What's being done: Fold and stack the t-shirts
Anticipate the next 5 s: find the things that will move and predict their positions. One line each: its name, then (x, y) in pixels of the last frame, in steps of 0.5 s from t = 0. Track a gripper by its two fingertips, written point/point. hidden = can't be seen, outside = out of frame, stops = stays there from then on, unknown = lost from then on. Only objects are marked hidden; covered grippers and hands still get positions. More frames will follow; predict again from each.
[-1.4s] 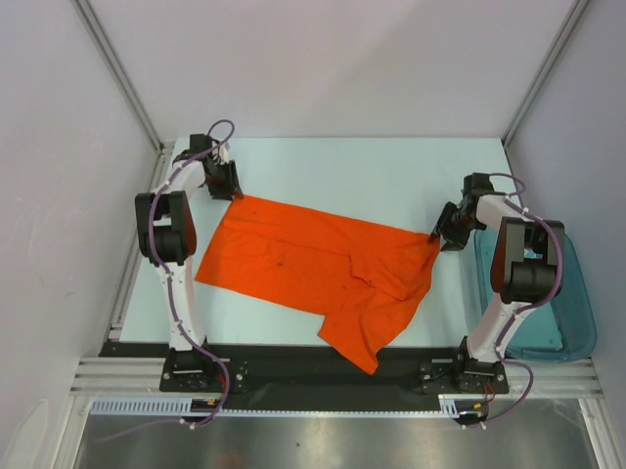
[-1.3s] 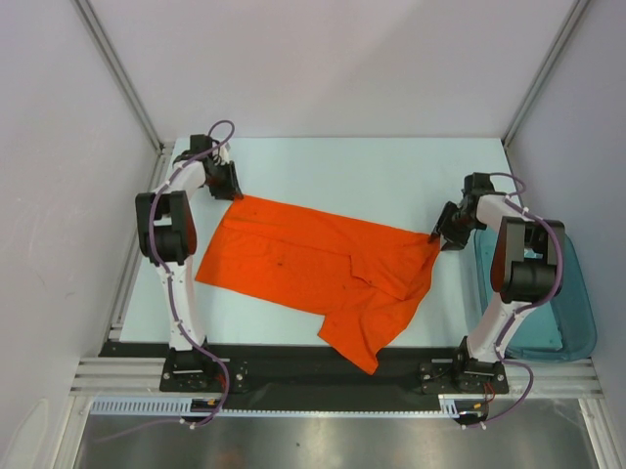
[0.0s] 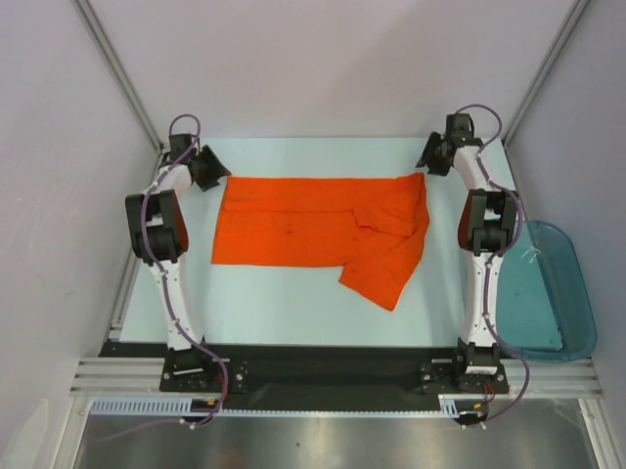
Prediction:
robot's left gripper: (219, 183)/(229, 174) (201, 196)/(215, 187) (214, 254)/(225, 244) (212, 259)/(221, 252) (208, 261)/(217, 253) (208, 265)/(217, 257) (210, 260)/(213, 258) (215, 258)/(215, 258) stops
robot's right gripper: (418, 167)/(430, 172) (429, 184)/(446, 192) (394, 276)/(409, 285) (403, 276)/(415, 286) (403, 275)/(414, 286) (402, 277)/(413, 288) (402, 279)/(414, 291) (394, 289)/(406, 300) (388, 300)/(395, 309) (392, 307)/(392, 307) (396, 297)/(396, 297)

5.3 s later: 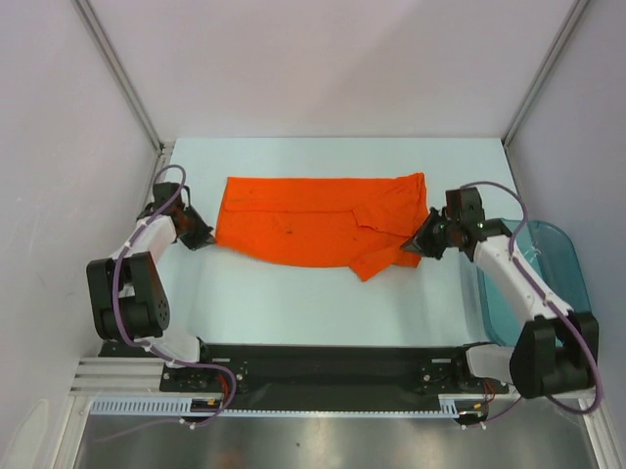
orange t-shirt: (326, 222) (324, 212) (324, 208) stops
robot's left gripper: (214, 241)/(214, 241) (214, 214)/(214, 214) (216, 206)/(216, 206) (218, 201)/(218, 201) (221, 203)/(221, 203) (210, 197)/(218, 189) (228, 203)/(237, 196) (244, 215)/(252, 208) (246, 222)/(253, 216) stops
robot's right gripper: (403, 247)/(403, 247) (406, 203)/(406, 203) (400, 185)/(400, 185) (404, 184)/(404, 184) (405, 187)/(405, 187) (400, 178)/(400, 178) (411, 178)/(418, 184) (411, 211)/(422, 215) (409, 226)/(419, 228) (416, 228)/(422, 229) (422, 216)/(422, 216)

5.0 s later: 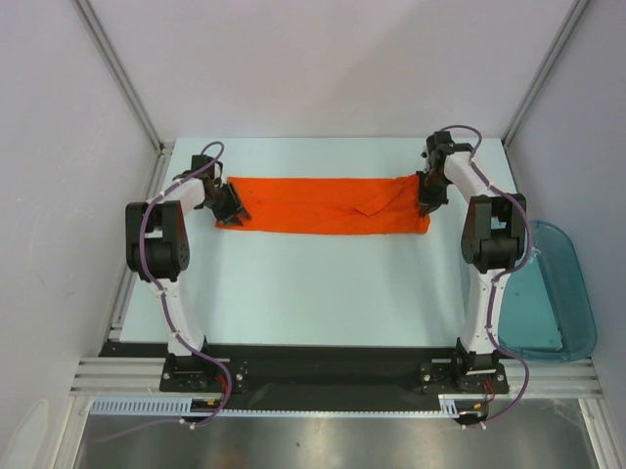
orange t-shirt: (324, 205) (324, 205) (324, 205) (324, 205) (324, 205) (324, 205) (326, 208) (328, 212) (331, 217) (340, 229) (346, 243)
robot's left gripper: (242, 223)/(249, 218) (240, 223)/(247, 218) (237, 218)/(244, 213) (235, 220)/(244, 215) (212, 213)/(229, 202) (218, 236)/(230, 221) (220, 226)/(222, 223) (226, 242)/(226, 242) (269, 287)/(269, 287) (333, 317)/(333, 317) (346, 322)/(368, 324)
robot's right gripper: (423, 215)/(423, 215) (422, 226)/(423, 226) (411, 207)/(419, 209) (401, 218)/(404, 219) (403, 195)/(421, 205) (401, 223)/(413, 240) (400, 226)/(408, 243) (403, 225)/(405, 230) (403, 181)/(405, 186) (388, 164)/(391, 167) (389, 162)/(393, 168)

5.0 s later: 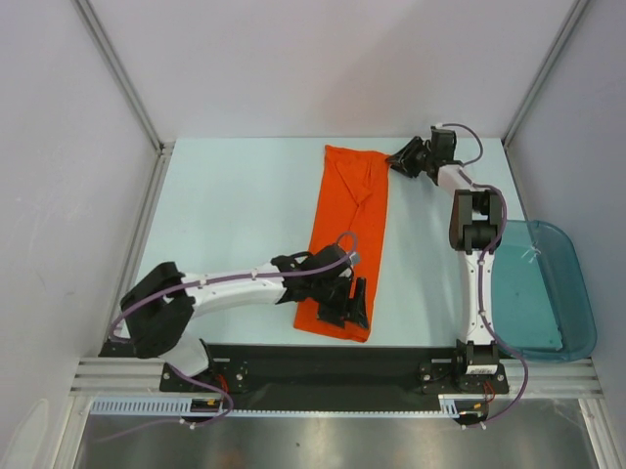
robot's left gripper: (346, 325)/(367, 326) (293, 272)/(312, 268) (278, 297)/(299, 294) (284, 299)/(300, 296) (295, 298)/(309, 299) (295, 310)/(313, 311) (298, 311)/(311, 312) (300, 318)/(312, 318) (305, 318)/(312, 319) (307, 321)/(307, 321) (305, 324)/(305, 324)
robot's right gripper: (388, 162)/(393, 168) (390, 167)/(395, 173) (381, 160)/(381, 160) (399, 164)/(409, 175) (371, 259)/(388, 264) (366, 309)/(386, 314) (365, 313)/(379, 318) (364, 318)/(377, 323) (367, 321)/(381, 326) (375, 325)/(375, 325) (377, 327)/(377, 327)

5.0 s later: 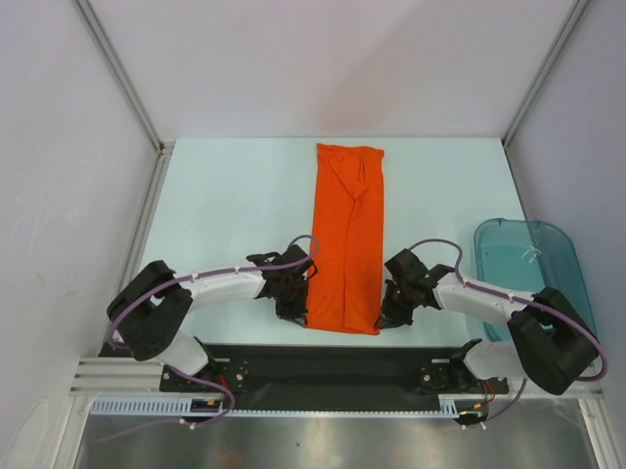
orange t-shirt: (345, 239) (345, 240) (345, 241) (345, 241) (345, 241) (345, 244) (346, 241) (347, 213) (347, 206) stops
robot's left gripper: (306, 324)/(306, 324) (303, 325)/(303, 325) (298, 327)/(303, 327) (297, 323)/(310, 321) (303, 327)/(305, 327) (302, 332)/(302, 332) (307, 318)/(307, 318) (318, 222)/(318, 222) (321, 203)/(321, 203) (320, 208)/(320, 207) (297, 196)/(307, 190)
robot's right gripper: (377, 327)/(377, 327) (379, 329)/(379, 329) (377, 329)/(379, 330) (377, 328)/(385, 332) (374, 329)/(378, 331) (380, 335)/(380, 335) (382, 323)/(382, 323) (380, 227)/(380, 227) (381, 211)/(381, 211) (381, 209)/(381, 209) (395, 200)/(402, 207)

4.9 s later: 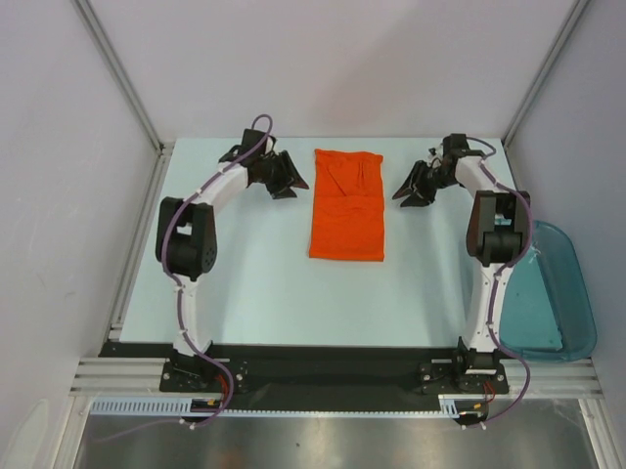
robot's left gripper: (298, 195)/(309, 188) (335, 216)/(342, 212) (327, 246)/(333, 242) (317, 256)/(322, 254) (323, 239)/(329, 235) (318, 247)/(324, 243) (329, 209)/(334, 205) (323, 204)/(327, 199) (288, 197)/(300, 188) (301, 269)/(311, 255) (307, 266)/(314, 254)
robot's right gripper: (393, 198)/(400, 205) (366, 215)/(367, 216) (358, 240)/(358, 240) (372, 257)/(372, 257) (359, 241)/(359, 241) (366, 255)/(366, 255) (367, 223)/(368, 224) (379, 199)/(379, 201) (404, 197)/(411, 207) (380, 261)/(388, 274) (379, 260)/(386, 272)

